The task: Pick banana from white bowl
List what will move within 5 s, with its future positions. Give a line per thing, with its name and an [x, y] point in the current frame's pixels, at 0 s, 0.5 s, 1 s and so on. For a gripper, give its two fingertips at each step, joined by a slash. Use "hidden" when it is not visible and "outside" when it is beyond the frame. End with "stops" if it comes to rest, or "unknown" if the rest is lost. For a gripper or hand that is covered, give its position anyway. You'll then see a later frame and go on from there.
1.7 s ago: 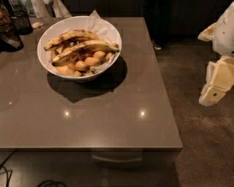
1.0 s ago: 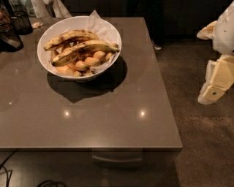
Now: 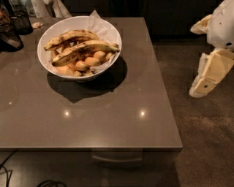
white robot gripper with cream fingers: [193, 94]/[192, 30] [182, 88]/[184, 25] [168, 80]/[174, 21] [154, 73]/[162, 16] [143, 68]/[149, 12] [128, 66]/[132, 11] [116, 66]/[116, 14] [109, 65]/[107, 17] [101, 64]/[99, 18] [97, 64]/[93, 19] [98, 65]/[94, 20]

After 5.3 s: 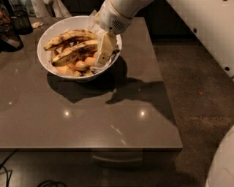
white robot gripper with cream fingers: [98, 65]/[94, 21] [96, 65]/[92, 22] [93, 64]/[89, 22] [90, 64]/[84, 24] [88, 61]/[82, 26] [87, 60]/[82, 28] [88, 61]/[83, 26] [86, 59]/[81, 30] [84, 58]/[79, 31] stops

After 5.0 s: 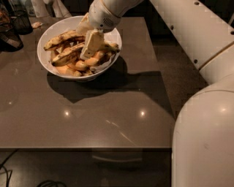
large brown-spotted banana: [84, 50] [84, 50] [84, 50] [83, 50] [83, 51] [82, 51] [82, 50] [81, 48] [80, 44] [82, 39] [81, 34]
white robot gripper with cream fingers: [83, 58]/[78, 32] [83, 57]/[78, 35] [83, 58]/[79, 38] [81, 59]/[78, 41] [80, 59]/[77, 44] [79, 58]/[76, 44] [80, 56]/[77, 42] [81, 53]/[78, 39] [80, 50]/[78, 35] [83, 45]/[80, 30] [83, 39]/[80, 24]

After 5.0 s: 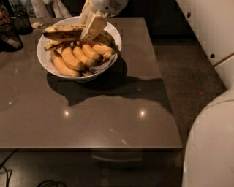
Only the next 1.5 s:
large brown-spotted banana: [81, 34] [80, 30] [79, 29] [79, 29]
white robot gripper with cream fingers: [83, 39]/[80, 24] [82, 36]/[79, 20] [80, 34]/[76, 19] [79, 34]/[75, 19]

